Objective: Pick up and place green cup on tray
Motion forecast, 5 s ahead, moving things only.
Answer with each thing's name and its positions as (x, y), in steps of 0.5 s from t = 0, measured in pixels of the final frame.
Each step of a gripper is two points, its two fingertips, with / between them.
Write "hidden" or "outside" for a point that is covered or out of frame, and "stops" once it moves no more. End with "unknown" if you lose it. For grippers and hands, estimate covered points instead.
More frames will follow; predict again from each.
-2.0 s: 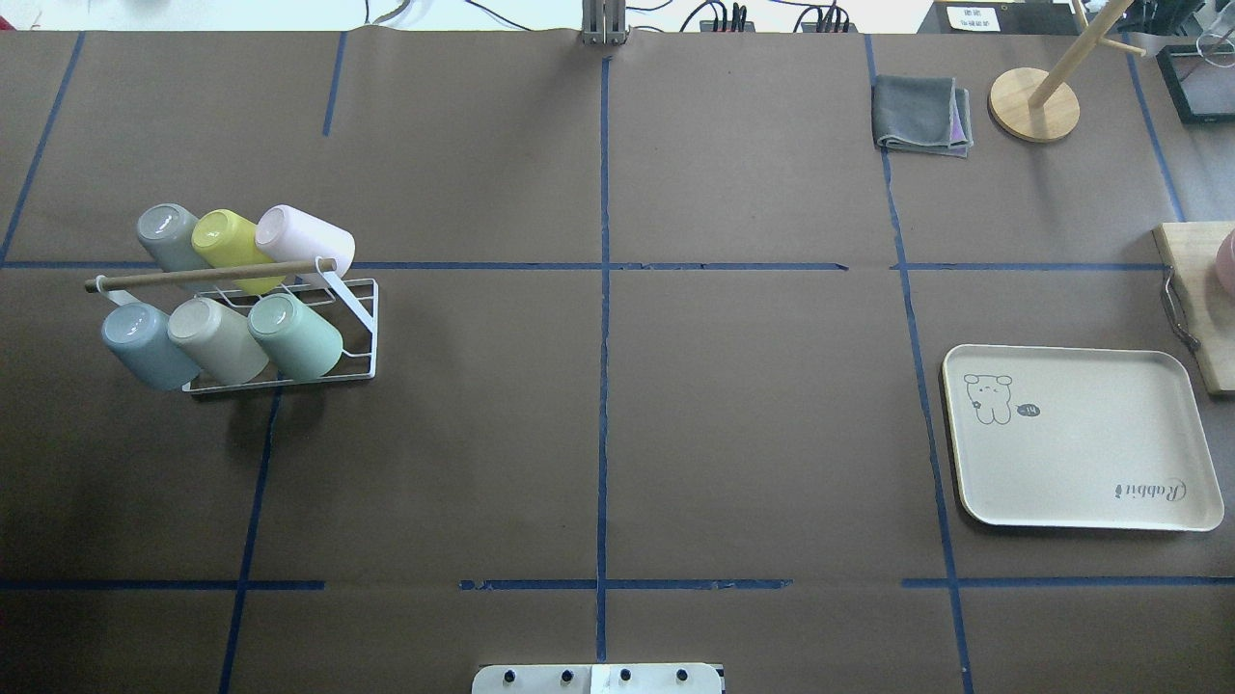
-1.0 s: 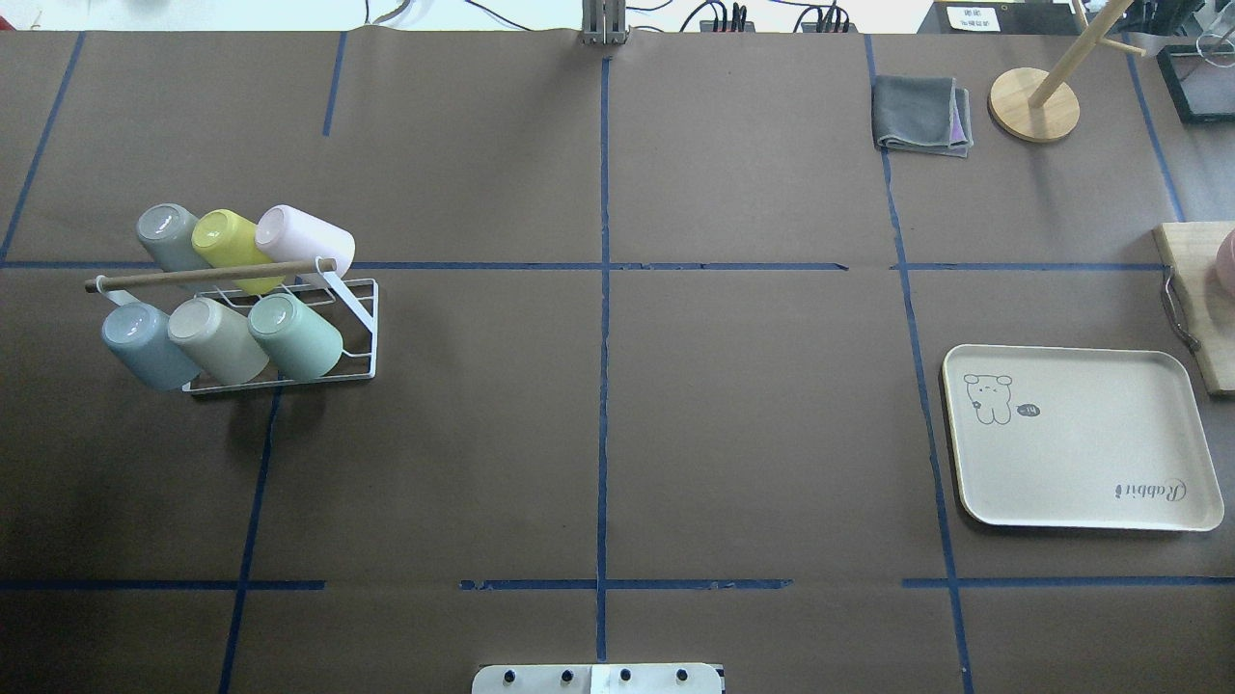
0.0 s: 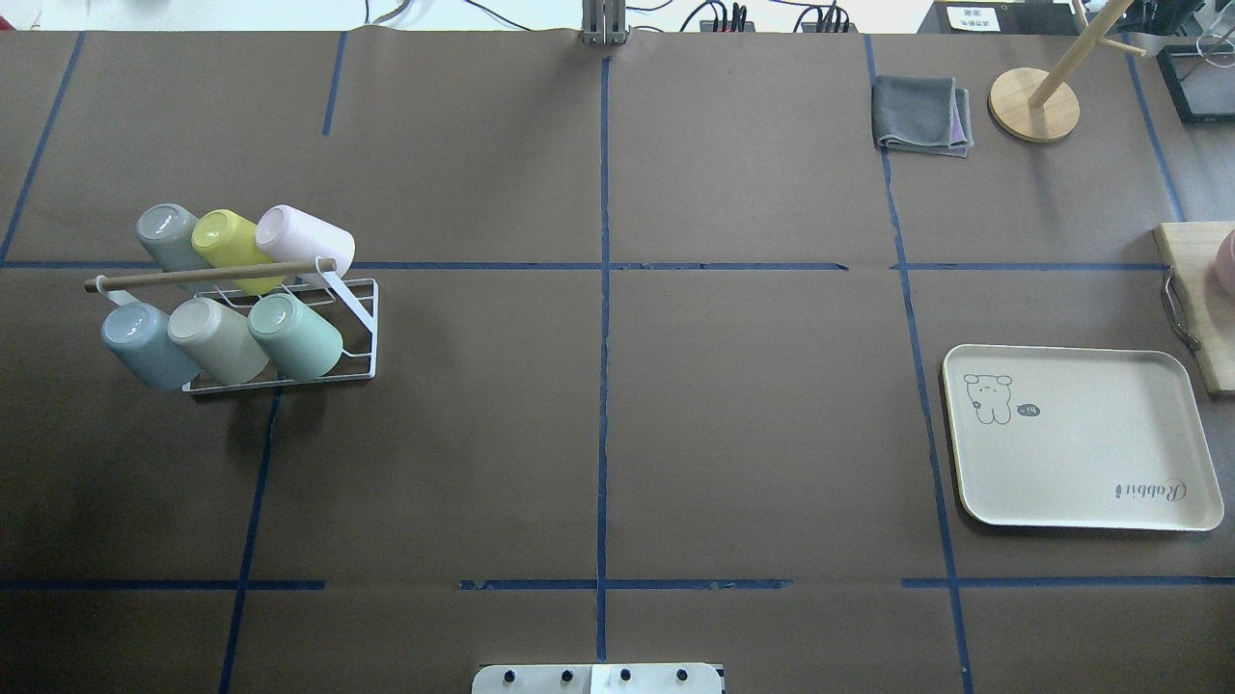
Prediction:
robot's right gripper: outside outside (1202, 415)/outside (1177, 445)/outside (1164, 457)/(1226, 460) (1160, 456)/(1222, 462) (1148, 452)/(1207, 461) (1146, 461)/(1204, 470) (1150, 461)/(1195, 468) (1155, 460)/(1182, 464) (1161, 456)/(1166, 457)

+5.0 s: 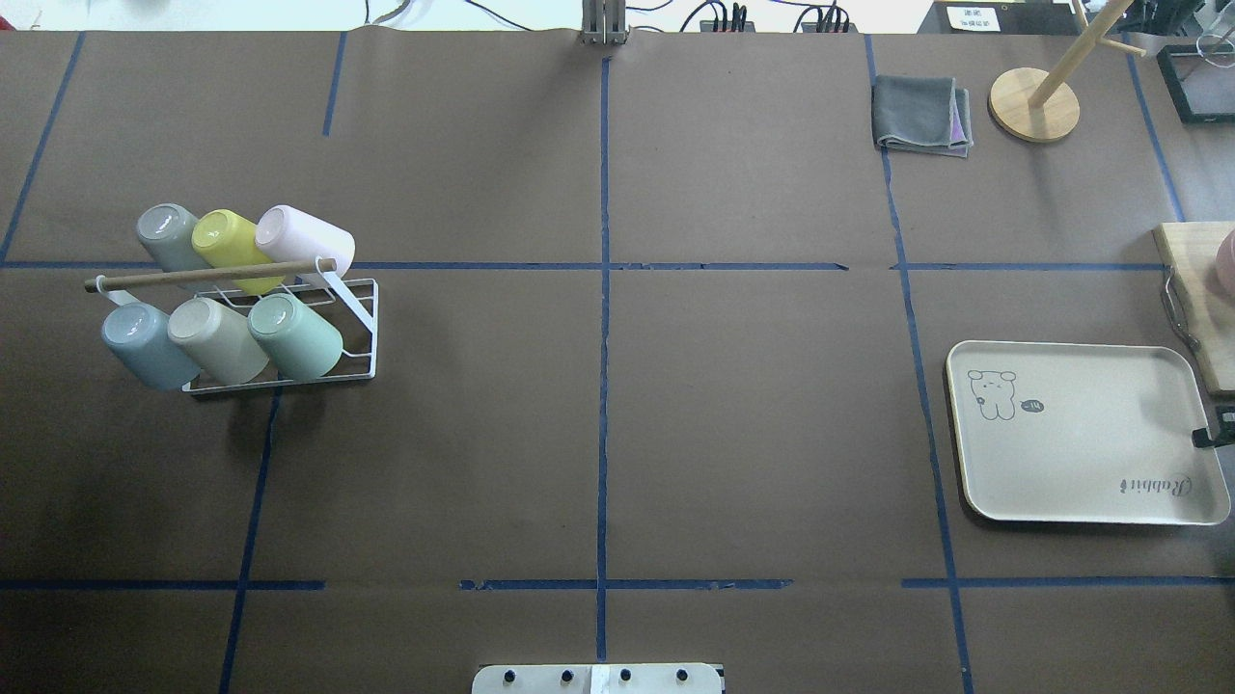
cream rabbit tray: (1086, 432) (1074, 407) (1035, 368) (935, 298) (780, 299) (656, 342) (612, 381) (589, 401) stops
robot's left gripper: outside outside outside outside outside outside outside outside outside outside outside/(31, 249)
robot's right gripper: (1162, 457)/(1166, 457) (1155, 441)/(1159, 441) (1160, 402)/(1163, 402) (1079, 328)/(1082, 329) (895, 310)/(898, 311) (736, 360)/(740, 360) (707, 387)/(710, 387) (692, 368)/(731, 373) (754, 291)/(822, 307) (883, 245)/(958, 246) (1031, 245)/(1103, 236)

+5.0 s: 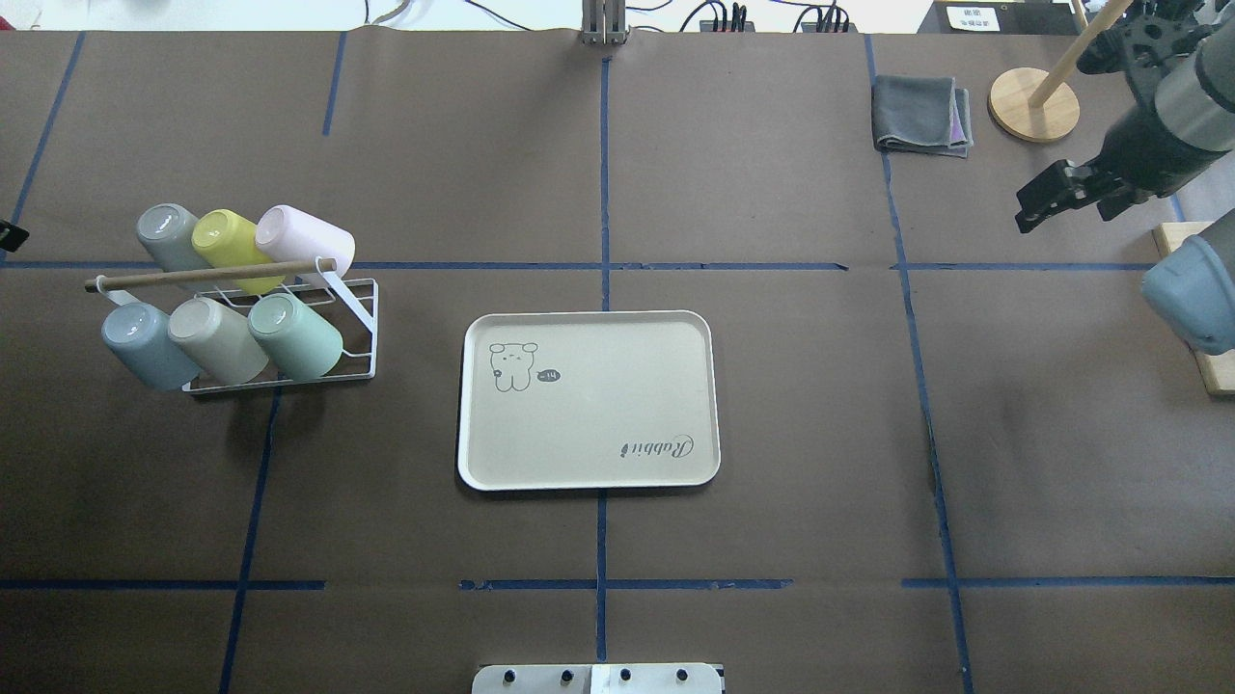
robot's left gripper: outside/(21, 243) (20, 200)/(82, 280) (46, 182)/(95, 282) (31, 130)/(57, 243) (36, 120)/(57, 234) (25, 96)/(15, 211) (100, 113)/(58, 213) (182, 143)/(124, 228) (236, 183)/(169, 258) (300, 251)/(226, 310) (324, 298)/(243, 345)
robot's right gripper: (1020, 244)/(1092, 236) (1127, 252)/(1196, 243) (1149, 242)/(1217, 231) (1181, 231)/outside (1202, 241)/outside (1208, 250)/outside (1198, 233)/outside (1203, 246)/outside (1222, 280)/outside (1224, 310)/outside (1225, 321)/outside

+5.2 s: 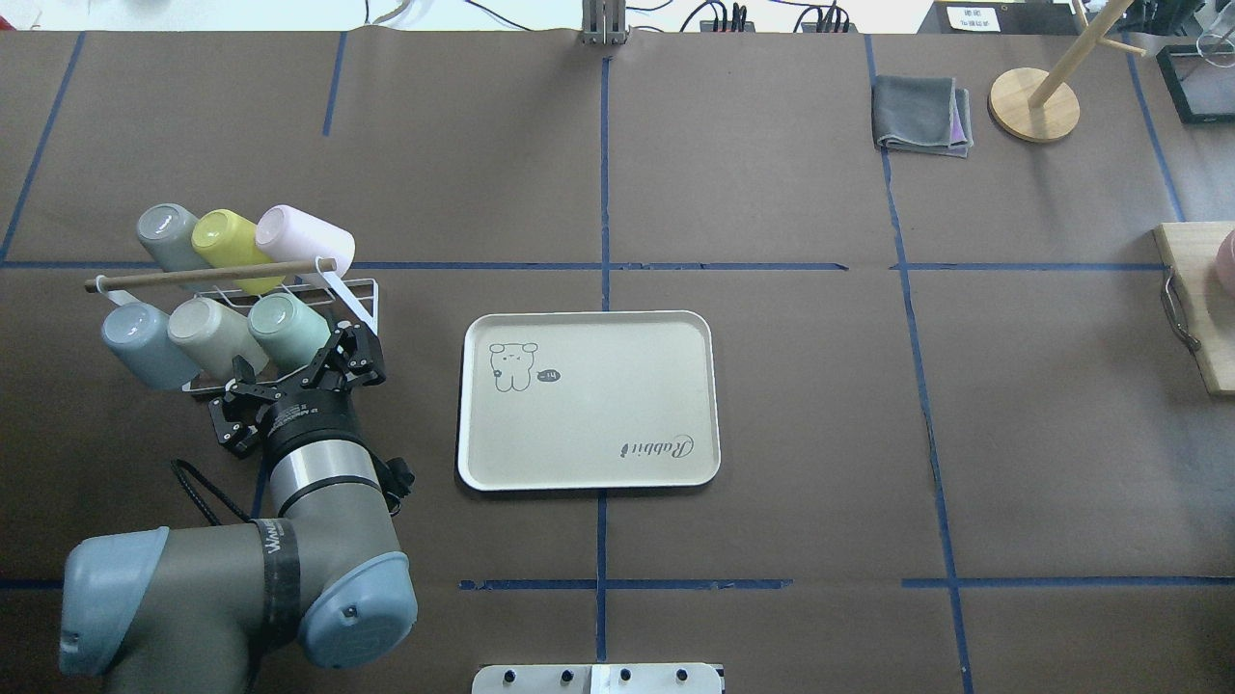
green cup: (295, 335) (295, 335) (295, 335) (295, 335) (295, 335) (293, 335) (291, 334) (287, 329) (282, 321) (274, 311) (262, 294)
robot's left gripper: (328, 315)/(246, 358) (340, 344)/(260, 383) (350, 349)/(274, 386) (338, 327)/(263, 364) (329, 316)/(254, 353) (322, 314)/(251, 349) (316, 307)/(248, 341) (308, 306)/(254, 333) (308, 295)/(255, 323) (301, 287)/(248, 315) (293, 277)/(238, 306)

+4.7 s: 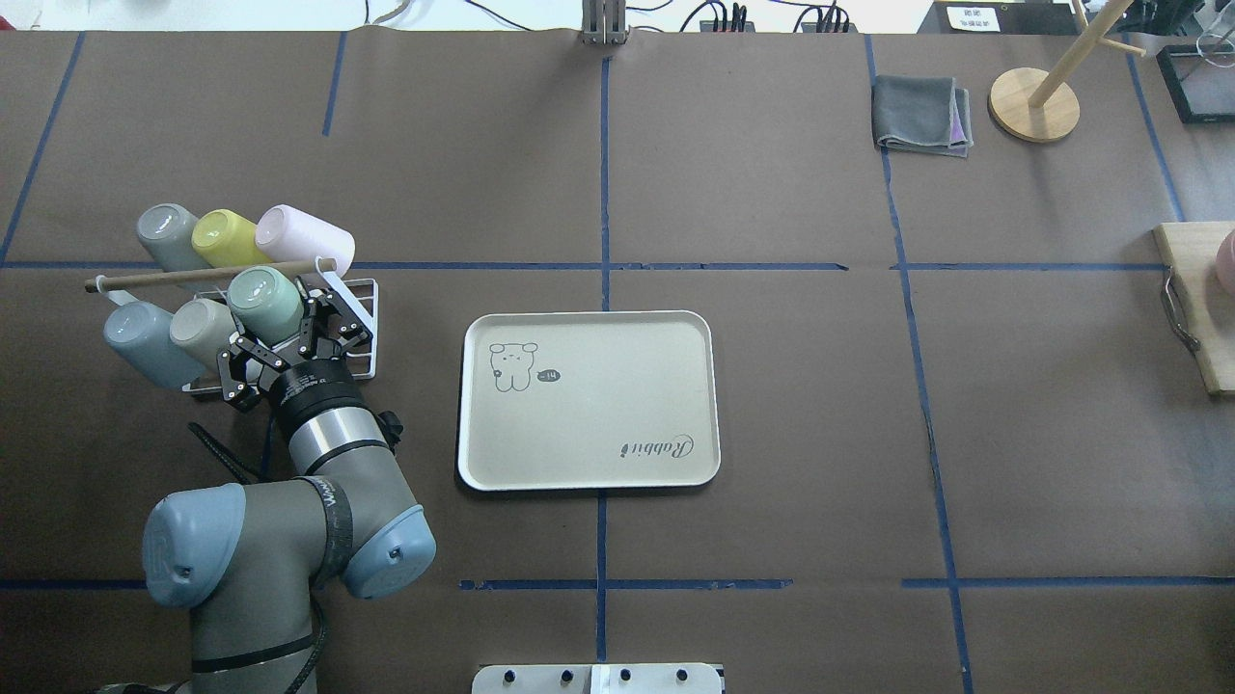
green cup: (270, 307) (258, 288) (264, 272) (273, 257) (335, 278) (448, 309) (549, 323) (593, 338) (623, 351) (626, 361) (627, 364)
robot's left gripper: (297, 283)/(243, 312) (289, 267)/(233, 297) (261, 227)/(204, 262) (280, 205)/(230, 251) (356, 250)/(345, 312) (443, 277)/(470, 335) (535, 305)/(575, 349) (580, 330)/(624, 368) (604, 344)/(648, 377) (612, 352)/(654, 385) (609, 352)/(648, 387)

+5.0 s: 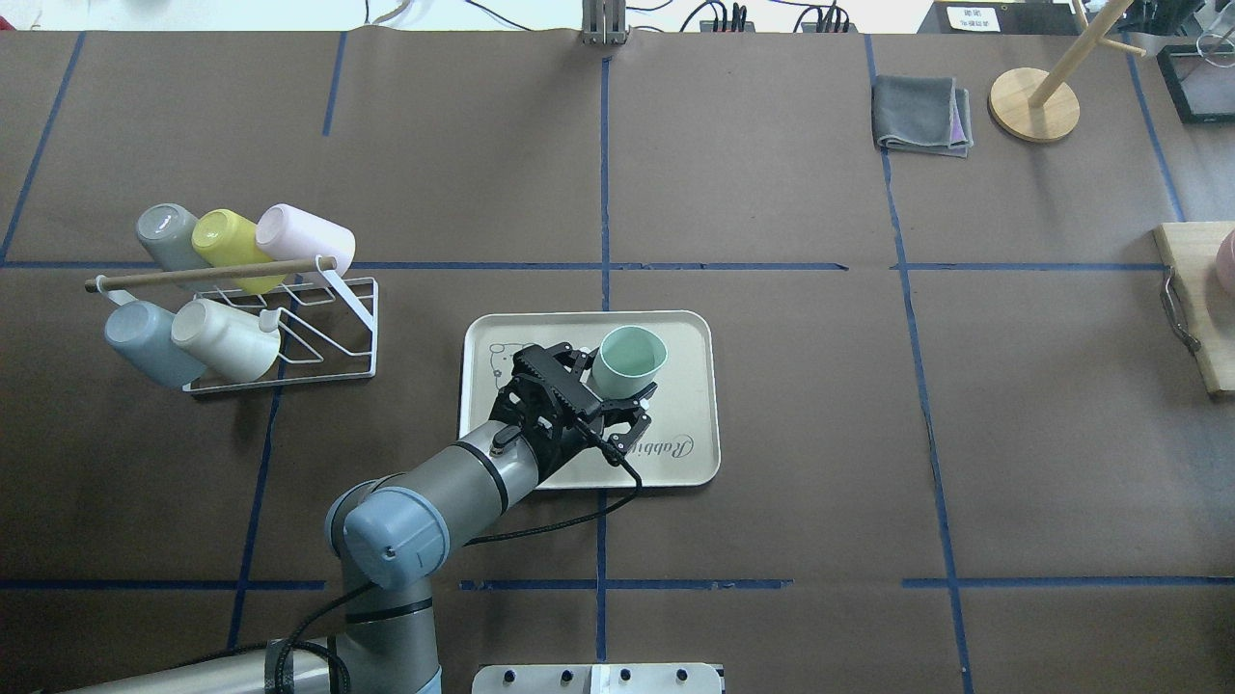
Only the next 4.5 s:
robot's left gripper: (611, 352)/(649, 387) (605, 346)/(642, 381) (600, 342)/(638, 375) (595, 336)/(633, 370) (586, 330)/(635, 376) (588, 315)/(642, 366) (593, 259)/(652, 314) (489, 172)/(548, 225) (193, 74)/(255, 103) outside

